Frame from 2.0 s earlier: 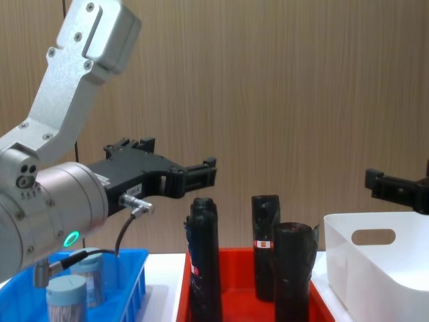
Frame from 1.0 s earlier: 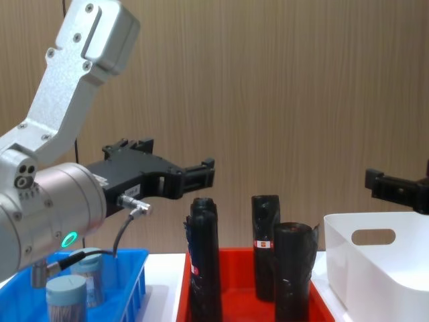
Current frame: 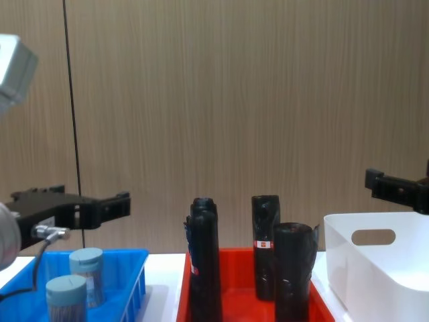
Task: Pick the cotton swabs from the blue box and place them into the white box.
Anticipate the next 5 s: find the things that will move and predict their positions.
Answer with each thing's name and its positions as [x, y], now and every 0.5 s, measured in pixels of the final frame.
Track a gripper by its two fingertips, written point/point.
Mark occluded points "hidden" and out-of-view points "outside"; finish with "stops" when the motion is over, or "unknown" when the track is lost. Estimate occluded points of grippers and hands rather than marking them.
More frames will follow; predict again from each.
clear swab jar with light blue lid: [68, 309] [68, 309] [68, 309] [68, 309] [68, 309] [68, 309] [69, 308] [71, 291] [84, 254] [113, 225] [149, 205]
left gripper: [59, 195]/[125, 204] [39, 227]/[105, 230] [30, 256]/[94, 256] [29, 273]/[89, 273] [39, 278]/[93, 279] [49, 283]/[96, 285] [62, 286]/[95, 288] [69, 270]/[96, 272] [79, 235]/[107, 237] [107, 205]/[134, 207] [142, 183]/[167, 185]

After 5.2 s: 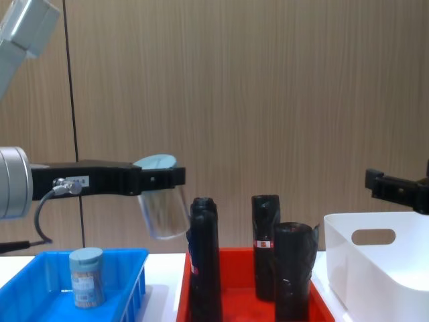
clear swab jar with light blue lid: [163, 197] [198, 192] [222, 192] [228, 192] stops
left gripper: [156, 174]/[180, 176] [192, 167]/[213, 168] [212, 165]/[233, 166] [217, 165]/[239, 166] stops
right gripper: [370, 180]/[428, 170] [370, 180]/[428, 170] [370, 180]/[428, 170] [370, 180]/[428, 170] [346, 190]/[400, 178] [322, 199]/[371, 185] [298, 208]/[343, 193] [268, 212]/[310, 197] [249, 215]/[288, 197] [236, 211]/[275, 193] [220, 208]/[261, 190]

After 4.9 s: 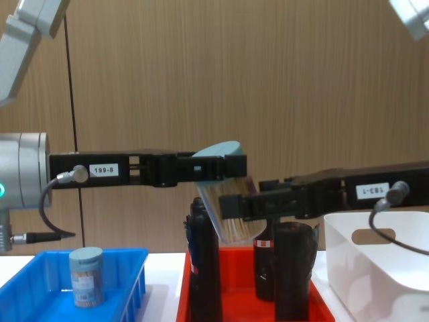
clear swab jar with light blue lid: [230, 192] [224, 195] [223, 195] [223, 195] [224, 194] [235, 191] [263, 185] [319, 175] [377, 170] [410, 193] hidden
right gripper: [225, 207]/[264, 190] [206, 211]/[250, 191] [197, 211]/[243, 191] [197, 219]/[238, 200] [203, 217]/[232, 202] [216, 213]/[239, 201] [243, 205]/[266, 196] [300, 193]/[325, 186] [358, 187]/[385, 181] [393, 209]/[421, 204] [403, 230]/[428, 223]

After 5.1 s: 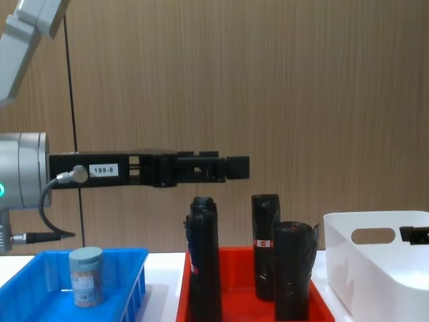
left gripper: [212, 160]/[243, 168] [212, 160]/[243, 168] [208, 168]/[246, 179] [203, 173]/[246, 189] [192, 172]/[240, 191] [179, 166]/[232, 187] [166, 158]/[223, 180] [152, 149]/[214, 173] [149, 147]/[212, 171] stops
right gripper: [404, 234]/[428, 226] [406, 238]/[428, 228] [390, 229]/[428, 217] [377, 216]/[428, 203] [372, 191]/[428, 180] [370, 181]/[428, 170] [370, 181]/[428, 170] [370, 180]/[428, 170] [364, 190]/[423, 179] [357, 201]/[415, 190] [337, 219]/[394, 207]

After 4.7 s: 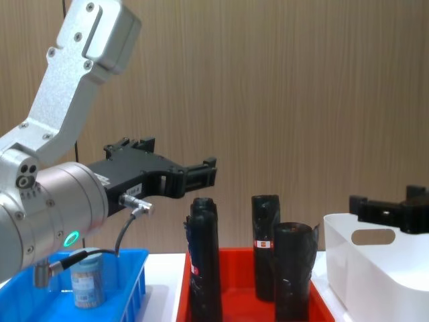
black garbage bag roll: [294, 281] [294, 281] [294, 281] [294, 281] [294, 281] [294, 280] [295, 280] [296, 258] [310, 216] [348, 159] [384, 148]
right gripper: [354, 206]/[412, 195] [326, 227]/[382, 215] [301, 246]/[355, 233] [287, 250]/[337, 237] [278, 253]/[323, 239] [275, 253]/[313, 241] [272, 254]/[304, 243] [273, 227]/[304, 218] [287, 181]/[319, 174] [325, 123]/[358, 119] [362, 115]/[394, 109]

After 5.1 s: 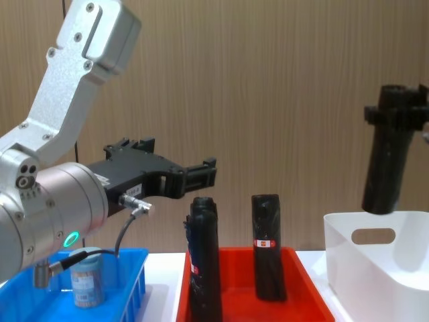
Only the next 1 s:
black garbage bag roll: [391, 148] [406, 188] [407, 251]
right gripper: [369, 115]/[401, 109] [380, 150]/[413, 145] [376, 160]/[424, 152]

